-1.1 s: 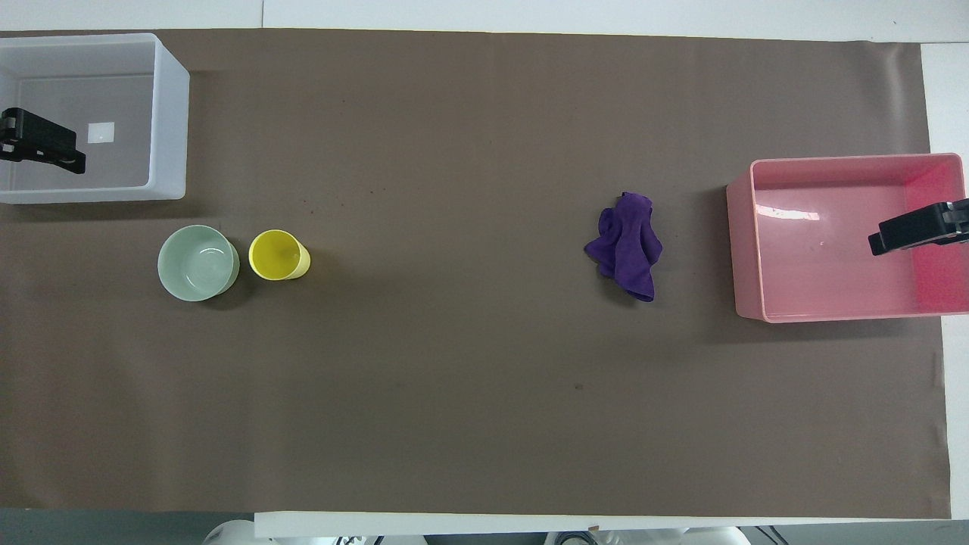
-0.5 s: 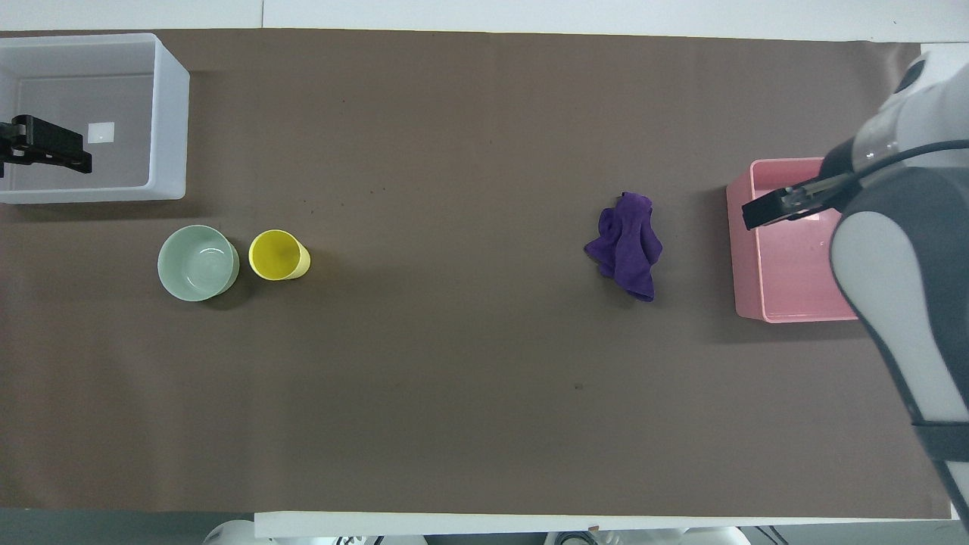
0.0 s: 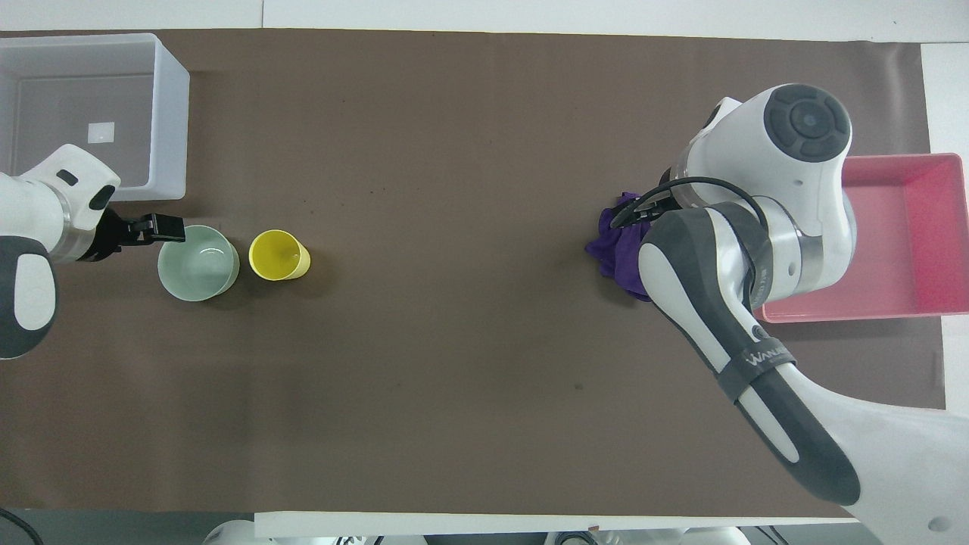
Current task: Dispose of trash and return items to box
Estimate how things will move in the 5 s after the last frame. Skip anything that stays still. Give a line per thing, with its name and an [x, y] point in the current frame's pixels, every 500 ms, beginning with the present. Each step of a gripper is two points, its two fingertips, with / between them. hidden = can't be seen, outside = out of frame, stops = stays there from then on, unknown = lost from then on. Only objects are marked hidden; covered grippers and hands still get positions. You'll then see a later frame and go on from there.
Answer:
pale green bowl: [198, 263] [197, 261] [184, 227] [84, 129] [92, 93] [101, 100] stops
yellow cup: [279, 256] [279, 256] [279, 256] [279, 256] [279, 256] [279, 256] [279, 256] [279, 256] [278, 258] [249, 208] [150, 123]
purple cloth: [625, 245] [626, 245] [639, 237] [700, 213] [863, 217] [879, 250] [838, 260] [816, 263] stops
robot's left gripper: [173, 236]/[112, 246] [193, 244]/[159, 251] [151, 243]/[148, 243] [47, 150]/[45, 152] [67, 112]/[65, 113] [89, 116]/[65, 129] [69, 102]/[1, 124] [236, 219]/[174, 227] [264, 268]/[230, 274] [248, 238]/[247, 239] [84, 113]/[82, 115]
robot's right gripper: [683, 204]/[628, 220] [665, 232]/[618, 245] [649, 233]/[636, 236] [707, 206]/[701, 207] [886, 207]/[880, 208] [886, 246]/[880, 247] [852, 255]/[845, 256] [884, 243]/[837, 250] [838, 206]/[775, 218] [817, 213]/[749, 218] [893, 254]/[814, 264]

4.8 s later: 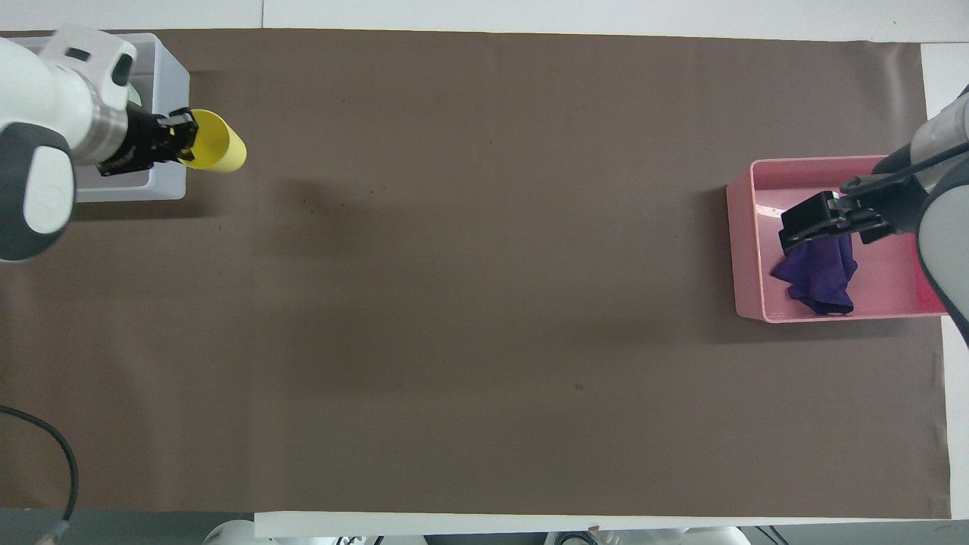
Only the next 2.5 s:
pale green bowl: [100, 100] [100, 100] [100, 100] [110, 120] stops
yellow cup: [213, 141] [56, 95] [93, 102] [101, 122] stops
robot's left gripper: [182, 157]/[180, 158] [13, 108]/[12, 109] [68, 118]/[66, 119] [80, 139]/[78, 140] [89, 130]/[68, 146] [74, 112]/[13, 141]
robot's right gripper: [859, 235]/[785, 240] [925, 265]/[845, 282] [932, 272]/[853, 288] [931, 269]/[847, 276] stops

